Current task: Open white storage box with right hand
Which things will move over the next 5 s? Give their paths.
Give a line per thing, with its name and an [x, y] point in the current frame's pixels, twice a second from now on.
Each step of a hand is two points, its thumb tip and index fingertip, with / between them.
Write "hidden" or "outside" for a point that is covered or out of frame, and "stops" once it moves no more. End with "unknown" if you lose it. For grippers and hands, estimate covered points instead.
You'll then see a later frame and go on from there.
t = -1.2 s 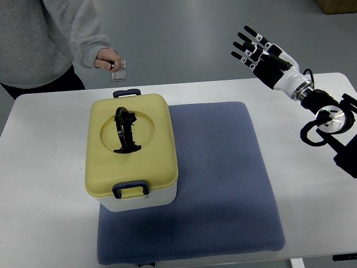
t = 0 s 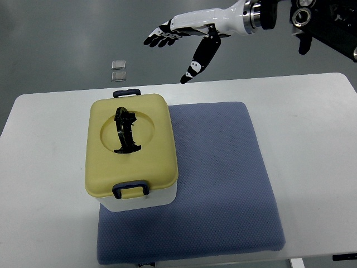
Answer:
yellow lid with black handle: [131, 145] [131, 145] [131, 145] [131, 145] [131, 145] [131, 145] [130, 143] [139, 114] [173, 80] [257, 97] [245, 129]
white and black robot hand: [182, 82]/[145, 44] [148, 105]/[102, 67] [141, 112]/[97, 73] [140, 123]/[99, 84] [135, 129]/[92, 89] [130, 130]/[88, 90] [126, 125]/[99, 104] [140, 93]/[124, 86] [183, 58]/[167, 53] [263, 73]/[249, 68] [251, 113]/[238, 107]

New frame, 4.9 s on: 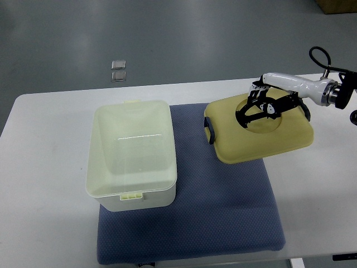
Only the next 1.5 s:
yellow lid with black handle: [258, 126] [226, 146] [221, 155] [221, 155]
white and black robot hand: [261, 107]/[249, 100] [227, 133]/[212, 118] [225, 129]/[211, 94] [266, 77]/[253, 51]

